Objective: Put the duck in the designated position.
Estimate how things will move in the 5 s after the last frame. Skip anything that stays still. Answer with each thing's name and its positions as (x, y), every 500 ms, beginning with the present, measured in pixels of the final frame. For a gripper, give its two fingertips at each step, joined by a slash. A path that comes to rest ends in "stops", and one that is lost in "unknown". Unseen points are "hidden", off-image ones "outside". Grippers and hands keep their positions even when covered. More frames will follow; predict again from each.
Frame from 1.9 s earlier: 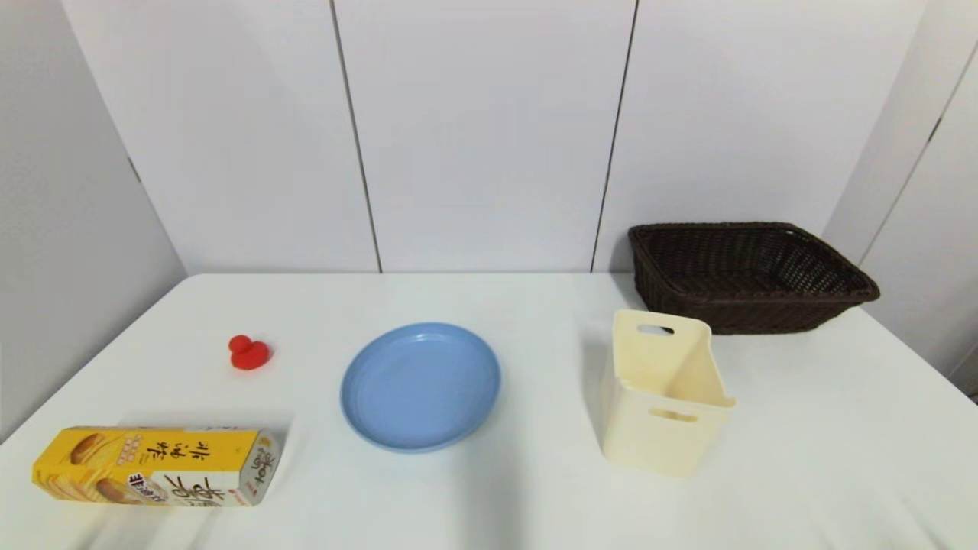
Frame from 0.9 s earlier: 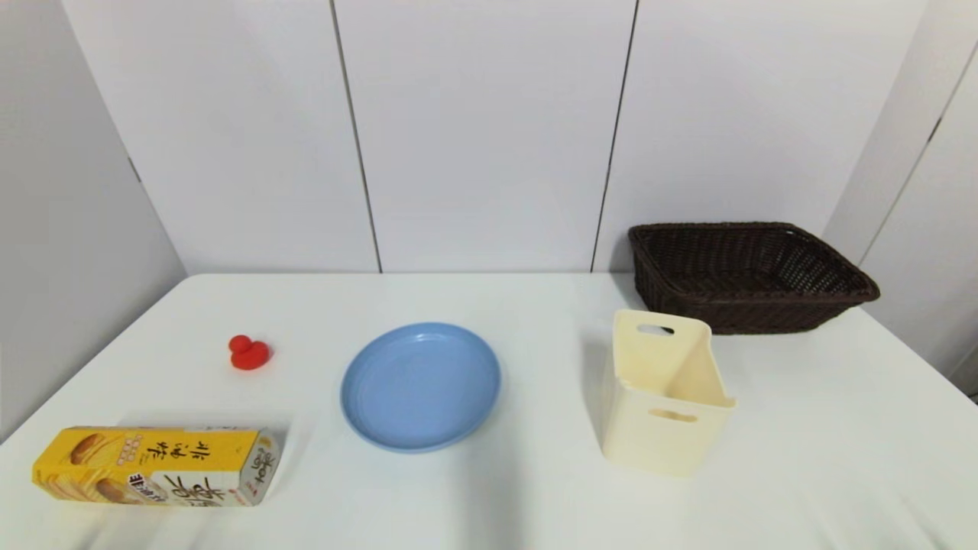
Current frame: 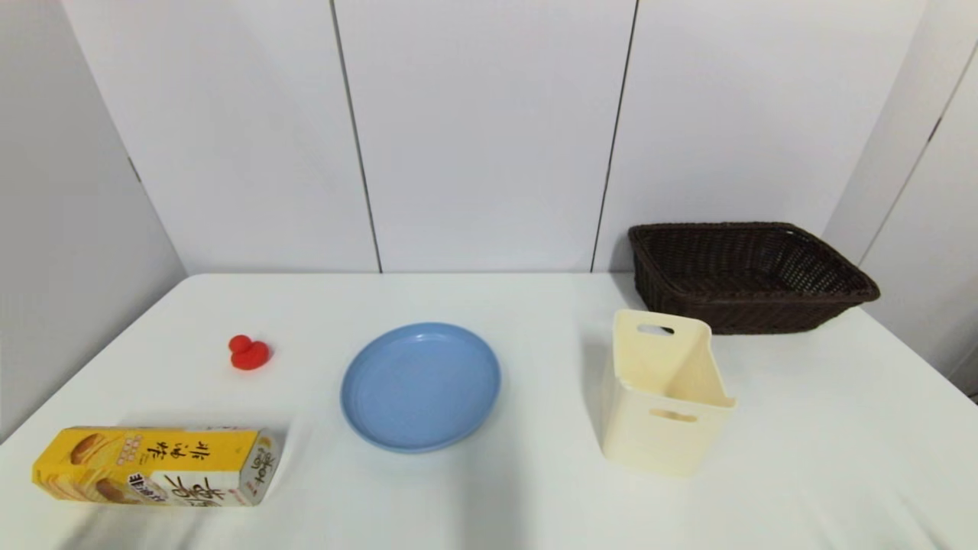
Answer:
robot's left gripper: outside outside outside/(110, 170) (128, 139)/(188, 184) (204, 258)/(184, 331) (200, 325)/(146, 391) (215, 332)/(175, 397) (235, 315)/(208, 377) (251, 317)/(225, 376) (259, 323)/(232, 382) (254, 338)/(235, 377)

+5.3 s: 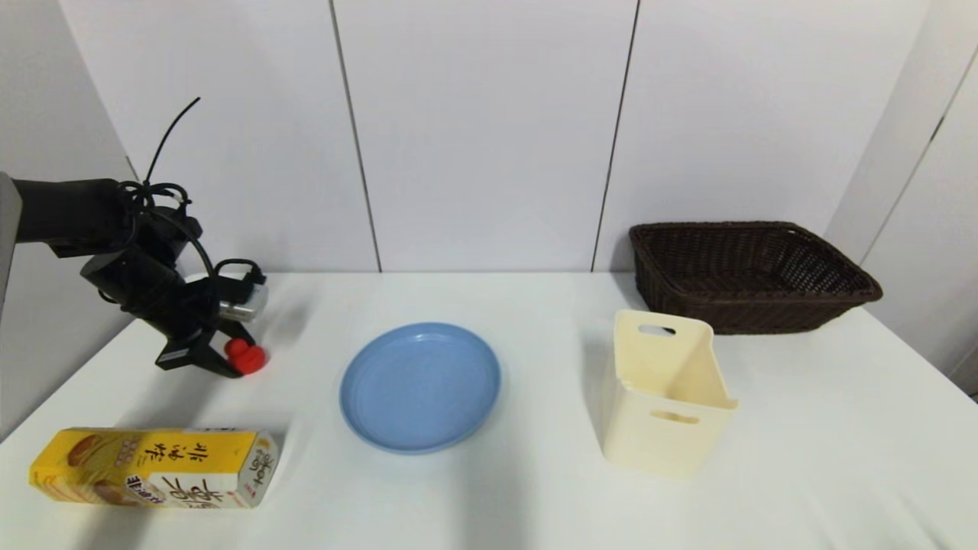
red rubber duck: (244, 357) (253, 352) (250, 280) (302, 253) (367, 297) (367, 391) (373, 437) (379, 480) (385, 522) (393, 514) (398, 508)
robot's left gripper: (252, 348)/(240, 372) (258, 347)/(247, 368) (253, 271)/(246, 295) (299, 228)/(305, 254) (349, 308)/(376, 324) (359, 377)/(376, 406) (355, 492)/(356, 533) (375, 518)/outside (387, 506)/(385, 543) (395, 493)/(393, 527) (394, 481)/(391, 542)

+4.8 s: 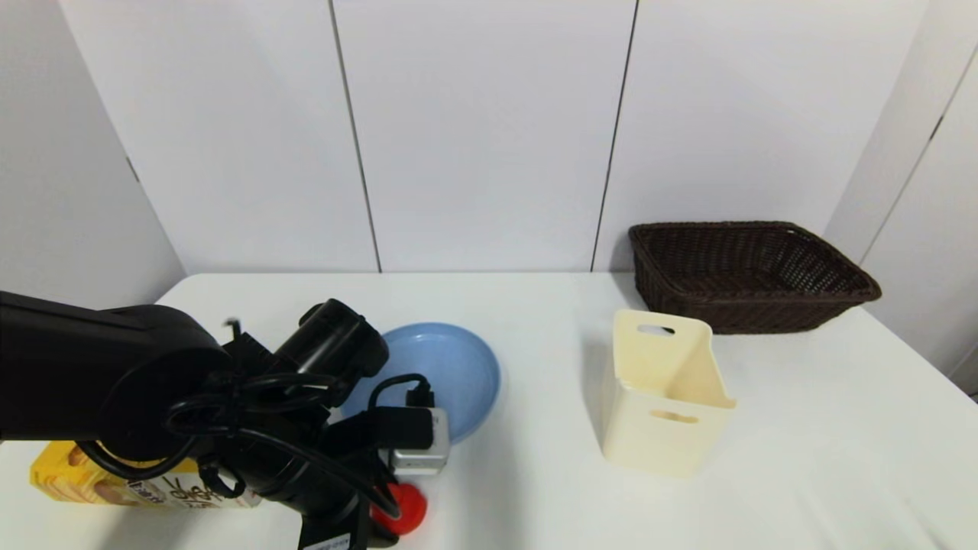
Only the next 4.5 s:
robot's left gripper: (395, 490)/(393, 534) (399, 456)/(397, 535) (367, 355)/(389, 438) (156, 215)/(240, 279) outside/(13, 320) outside outside outside stops

